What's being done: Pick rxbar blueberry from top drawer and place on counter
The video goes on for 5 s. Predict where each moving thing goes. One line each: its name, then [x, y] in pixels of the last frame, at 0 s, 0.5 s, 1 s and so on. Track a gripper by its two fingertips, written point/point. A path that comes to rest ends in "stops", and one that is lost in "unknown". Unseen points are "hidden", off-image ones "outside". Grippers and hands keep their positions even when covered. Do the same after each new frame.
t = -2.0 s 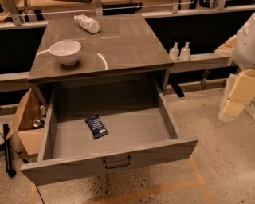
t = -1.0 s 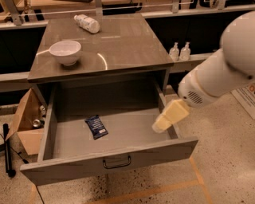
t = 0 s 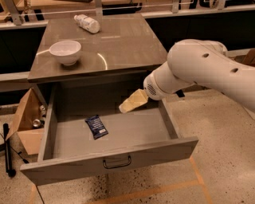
robot gripper with yellow fingers: [121, 110]/[153, 80] [112, 113]/[145, 84] [100, 115]/[135, 88] [94, 115]/[130, 91] [87, 117]/[127, 97] [81, 118]/[121, 100] [76, 121]/[116, 104] [73, 126]/[112, 109] [74, 130]/[111, 113] [78, 132]/[111, 116] [82, 133]/[110, 118]

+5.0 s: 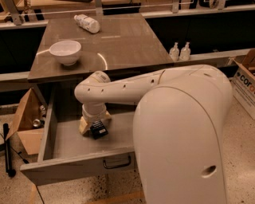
dark blue rxbar blueberry bar: [96, 127] [99, 126] [102, 125] [105, 122] [112, 115] [119, 108] [121, 92] hidden [111, 60] [116, 43] [116, 37]
robot gripper with yellow fingers: [82, 133]/[110, 118] [87, 130]/[110, 119] [92, 127]/[109, 119] [98, 123]/[112, 117] [103, 115]/[119, 110] [109, 107]/[126, 102] [110, 92]/[129, 88] [106, 77]/[124, 72] [102, 61]/[120, 57] [108, 45]/[125, 40] [108, 40]/[125, 34]

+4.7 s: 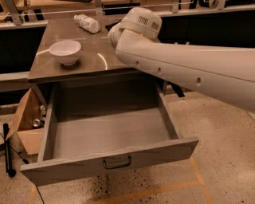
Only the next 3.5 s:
dark blue rxbar blueberry bar: [118, 37] [115, 37] [112, 37] [109, 39] [109, 45] [108, 48] stops
robot gripper with yellow fingers: [110, 40]/[127, 34] [107, 40]/[124, 34] [105, 39]/[120, 34] [101, 39]/[120, 32] [96, 41]/[126, 29] [97, 41]/[135, 26] [111, 39]/[150, 24] [126, 39]/[164, 23]

